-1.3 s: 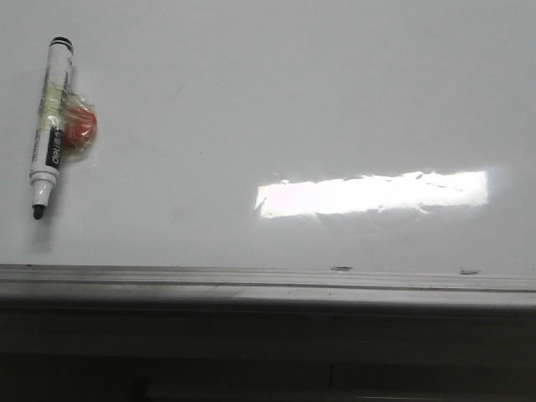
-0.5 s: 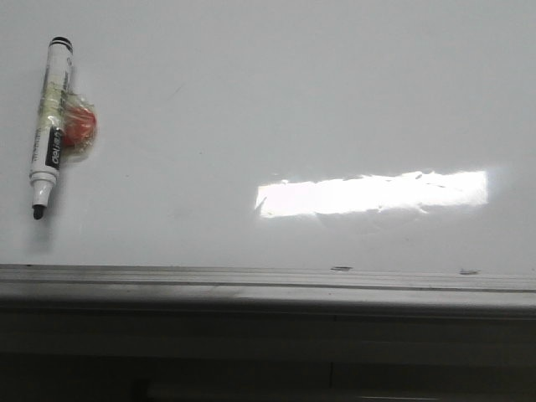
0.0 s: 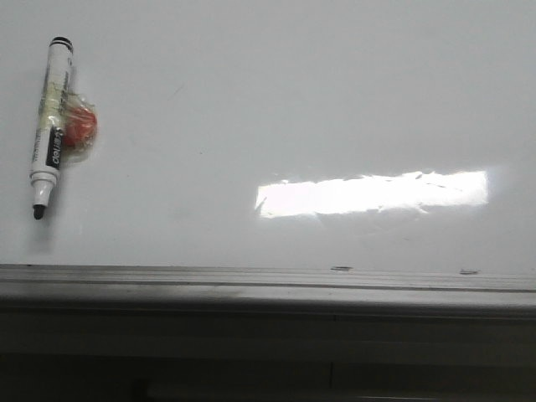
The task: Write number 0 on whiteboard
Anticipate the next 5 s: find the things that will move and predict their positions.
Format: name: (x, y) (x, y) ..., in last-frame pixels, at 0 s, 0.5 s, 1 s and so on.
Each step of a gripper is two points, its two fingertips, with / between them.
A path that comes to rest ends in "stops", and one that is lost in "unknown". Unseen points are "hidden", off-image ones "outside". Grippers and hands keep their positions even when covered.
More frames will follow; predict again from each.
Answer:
white marker with taped red magnet: (57, 124) (56, 124) (56, 123) (60, 122) (83, 118) (115, 92) (128, 29) (113, 18) hidden hidden (88, 3)
left gripper: outside outside outside (27, 100)/(11, 100) (73, 151)/(65, 76) (105, 173)/(105, 86) (100, 133)/(112, 89) (90, 124)/(108, 76) (53, 53)/(66, 18) (44, 37)/(57, 3) (53, 64)/(72, 21)

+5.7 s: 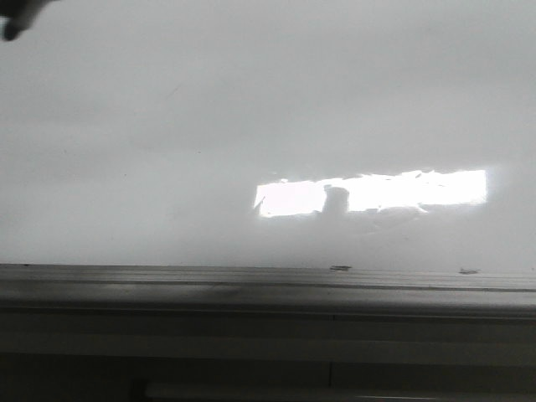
white marker with taped red magnet: (23, 15) (395, 4) (397, 3) (411, 19) (431, 77) (470, 75) (447, 56) (400, 71) hidden hidden hidden
right gripper: outside outside outside (416, 11)/(423, 3) (430, 67)/(436, 56) (470, 66)/(474, 54) (446, 48)/(452, 36) (400, 67)/(407, 54) outside outside outside

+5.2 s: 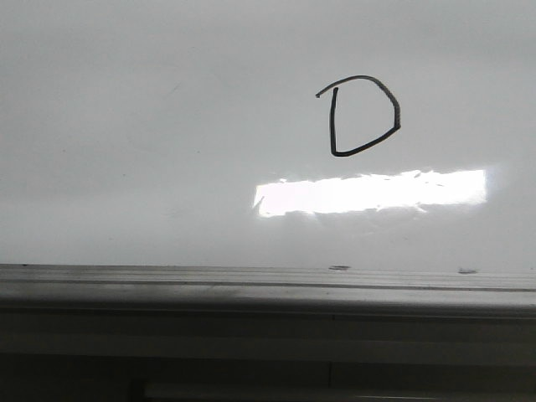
white marker with taped red magnet: hidden hidden (116, 18) (135, 37) (154, 56) (166, 67) (166, 67) (169, 67) (170, 67) (167, 67) (164, 68)

